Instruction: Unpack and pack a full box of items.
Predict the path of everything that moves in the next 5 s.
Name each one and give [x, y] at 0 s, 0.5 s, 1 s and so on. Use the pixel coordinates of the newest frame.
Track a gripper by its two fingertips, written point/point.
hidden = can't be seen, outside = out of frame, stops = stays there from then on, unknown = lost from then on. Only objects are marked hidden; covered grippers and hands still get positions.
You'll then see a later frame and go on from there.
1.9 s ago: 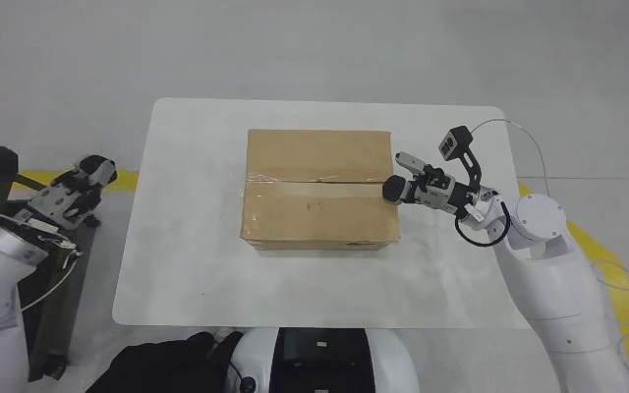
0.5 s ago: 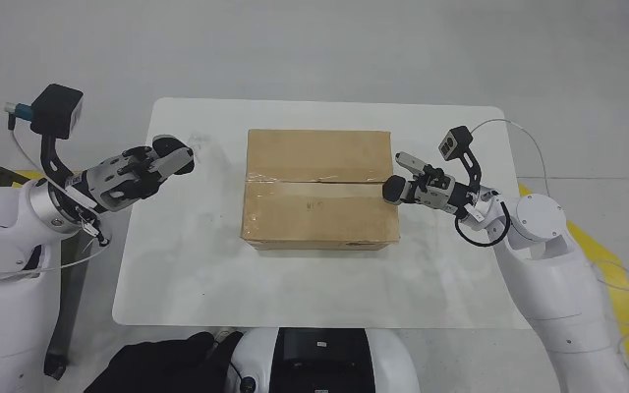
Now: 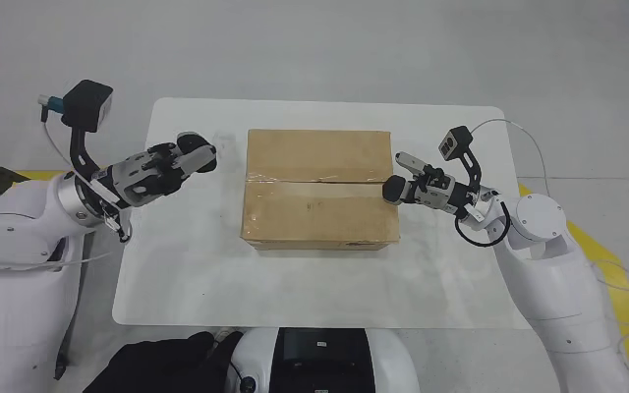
strip of clear tape: [216, 157] [291, 165] [311, 170] [325, 174] [329, 177] [333, 177] [337, 177] stops
robot's left gripper: [218, 149]/[218, 150] [303, 161]/[303, 162] [327, 165]/[328, 165] [343, 176]/[343, 177] [344, 176]/[344, 176] [358, 179]/[358, 180] [367, 177]/[368, 177] [373, 181]/[373, 181] stops
robot's right gripper: [400, 154]/[384, 187] [400, 154]/[384, 187] [400, 154]/[384, 187] [400, 154]/[384, 187] [411, 149]/[390, 180] [442, 142]/[415, 175] [441, 144]/[415, 177] [454, 137]/[424, 169] [500, 132]/[462, 164] [489, 132]/[455, 165] [487, 133]/[454, 166]

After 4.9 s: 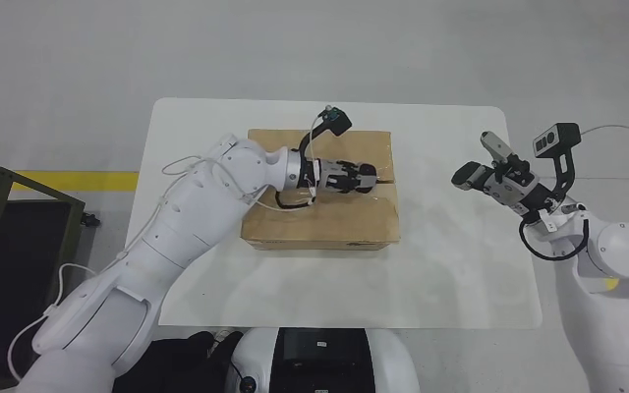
strip of clear tape: [341, 178] [339, 178] [332, 178] [326, 178] stops
robot's left gripper: [377, 181]/[377, 182] [372, 174]/[385, 187] [364, 158]/[386, 185] [365, 152]/[380, 182] [305, 117]/[314, 150] [200, 106]/[203, 127] [95, 112]/[97, 115] [77, 115]/[81, 113] stops
robot's right gripper: [488, 133]/[455, 165] [486, 134]/[453, 166] [484, 134]/[453, 167] [482, 134]/[451, 166] [468, 133]/[440, 165] [448, 139]/[424, 166] [426, 143]/[409, 167] [373, 158]/[369, 180] [367, 148]/[383, 172] [354, 152]/[388, 161] [355, 166]/[385, 160]

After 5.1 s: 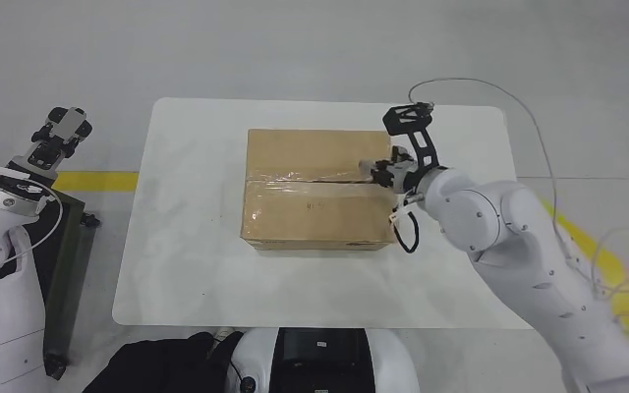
robot's right gripper: [356, 164]/[391, 157] [361, 164]/[383, 157] [374, 163]/[374, 163] [380, 152]/[380, 152] [388, 151]/[388, 151] [404, 168]/[404, 168] [406, 178]/[407, 178] [404, 179]/[405, 179] [397, 180]/[431, 183] [395, 158]/[435, 157] [334, 166]/[335, 166]

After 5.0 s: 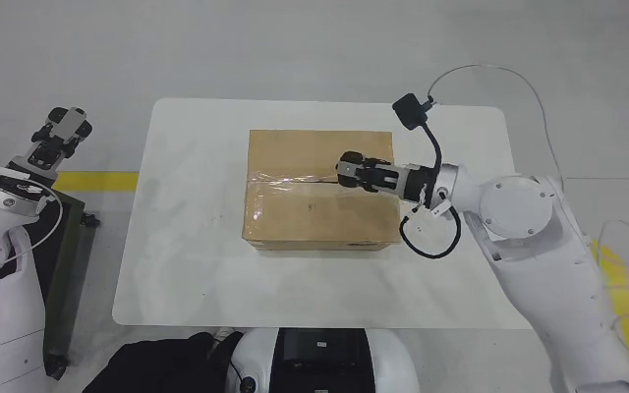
brown cardboard box: [321, 190] [321, 190] [321, 190] [321, 190] [321, 190] [321, 190] [321, 190] [321, 190] [321, 190] [333, 189] [336, 189]
strip of clear tape: [323, 179] [323, 179] [323, 179] [323, 180] [323, 180] [323, 180] [323, 180] [323, 180] [323, 180] [334, 180] [336, 179]
robot's right gripper: [334, 166]/[335, 166] [320, 168]/[320, 168] [319, 168]/[319, 168] [254, 179]/[254, 179] [229, 185]/[229, 185] [240, 177]/[241, 177] [262, 179]/[262, 179] [290, 180]/[291, 180] [319, 182]/[319, 182] [345, 182]/[346, 182] [320, 174]/[320, 174]

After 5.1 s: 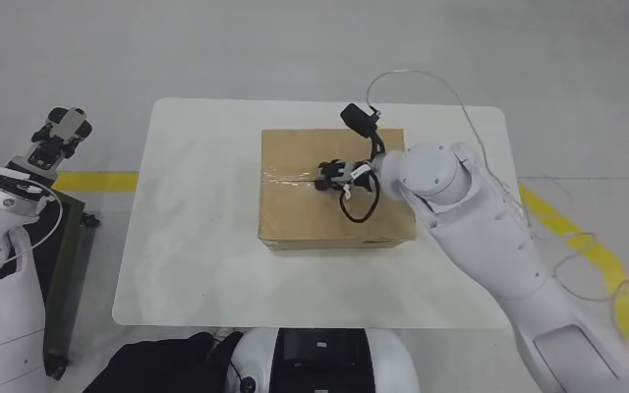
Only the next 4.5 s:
robot's right gripper: [312, 174]/[312, 175] [286, 173]/[286, 173] [313, 170]/[313, 170] [352, 175]/[352, 175] [386, 171]/[386, 172] [411, 169]/[411, 169] [420, 174]/[420, 174] [401, 170]/[402, 170] [443, 148]/[443, 149] [490, 127]/[493, 133]

